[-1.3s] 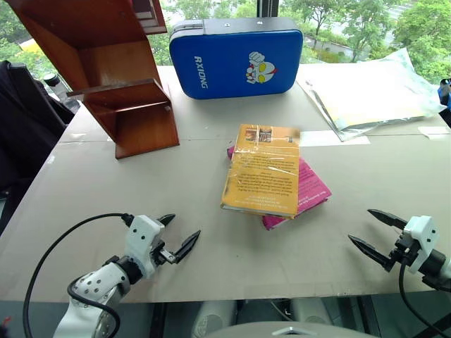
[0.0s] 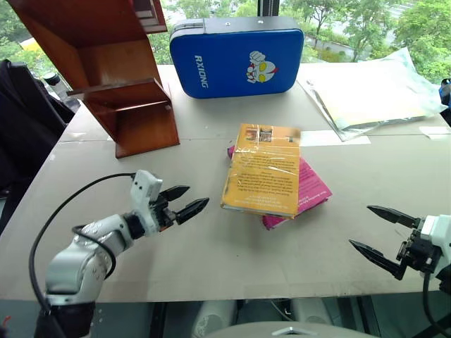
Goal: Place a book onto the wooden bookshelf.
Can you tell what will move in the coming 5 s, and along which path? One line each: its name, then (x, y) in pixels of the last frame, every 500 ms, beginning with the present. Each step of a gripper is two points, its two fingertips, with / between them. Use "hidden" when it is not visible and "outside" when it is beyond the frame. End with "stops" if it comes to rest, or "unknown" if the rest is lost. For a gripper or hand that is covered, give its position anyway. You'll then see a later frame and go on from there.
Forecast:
yellow book: (264, 170) (272, 170) (278, 171) (279, 170) (273, 114) (237, 54) (166, 63) (116, 70) (107, 72) stops
left gripper: (190, 187)/(209, 199) (221, 185)/(232, 189) (246, 188)/(253, 187) (254, 191)/(258, 189) (244, 155)/(248, 153) (200, 95)/(204, 96) (138, 81)/(141, 88) (94, 74)/(98, 85) (84, 73)/(91, 89) (73, 82)/(83, 96) (184, 141)/(191, 150)
right gripper: (366, 206)/(349, 239) (366, 203)/(348, 238) (367, 199)/(348, 235) (367, 195)/(348, 231) (366, 168)/(347, 202) (359, 128)/(343, 160) (344, 108)/(333, 138) (335, 98)/(326, 126) (335, 101)/(325, 127) (335, 101)/(325, 127) (337, 109)/(325, 137)

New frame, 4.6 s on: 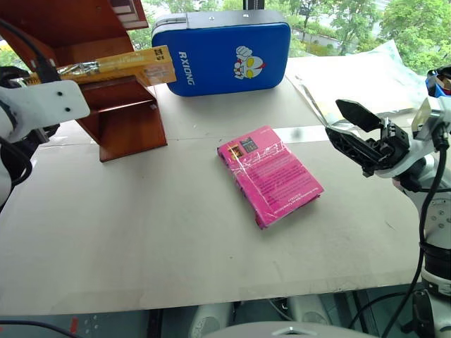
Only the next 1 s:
yellow book: (103, 72) (107, 72) (119, 74)
left gripper: (70, 84)/(82, 97) (213, 155)/(218, 163) (185, 210)/(189, 211)
right gripper: (335, 101)/(325, 127) (337, 111)/(325, 139) (362, 198)/(341, 220)

